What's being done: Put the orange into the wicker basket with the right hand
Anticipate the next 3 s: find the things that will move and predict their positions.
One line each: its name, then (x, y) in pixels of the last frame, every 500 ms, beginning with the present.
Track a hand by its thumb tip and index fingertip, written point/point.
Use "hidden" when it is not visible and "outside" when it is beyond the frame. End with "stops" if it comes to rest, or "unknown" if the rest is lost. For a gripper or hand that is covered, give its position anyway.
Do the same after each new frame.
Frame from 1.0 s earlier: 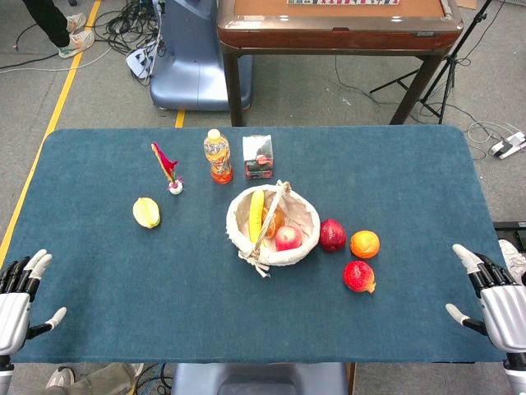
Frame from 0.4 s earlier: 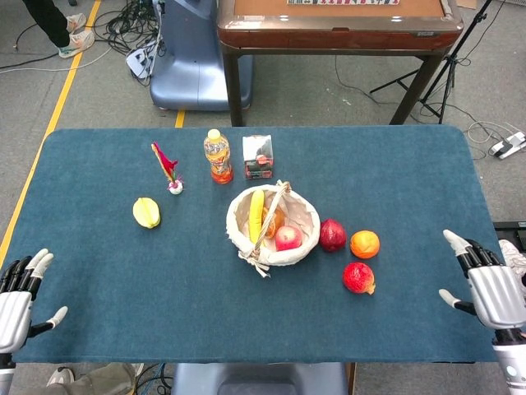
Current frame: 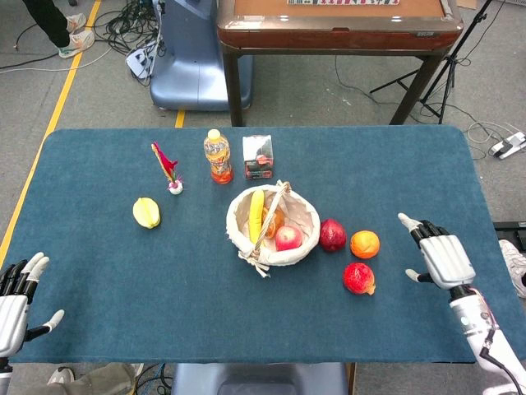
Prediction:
orange: (365, 244) (365, 244) (363, 241) (344, 232) (309, 221) (291, 214) (291, 214)
right hand: (407, 272)/(400, 215) (381, 263)/(371, 218) (373, 256)/(364, 221) (355, 246)/(345, 213) (332, 240)/(320, 201) (362, 246)/(353, 197) (407, 256)/(404, 206)

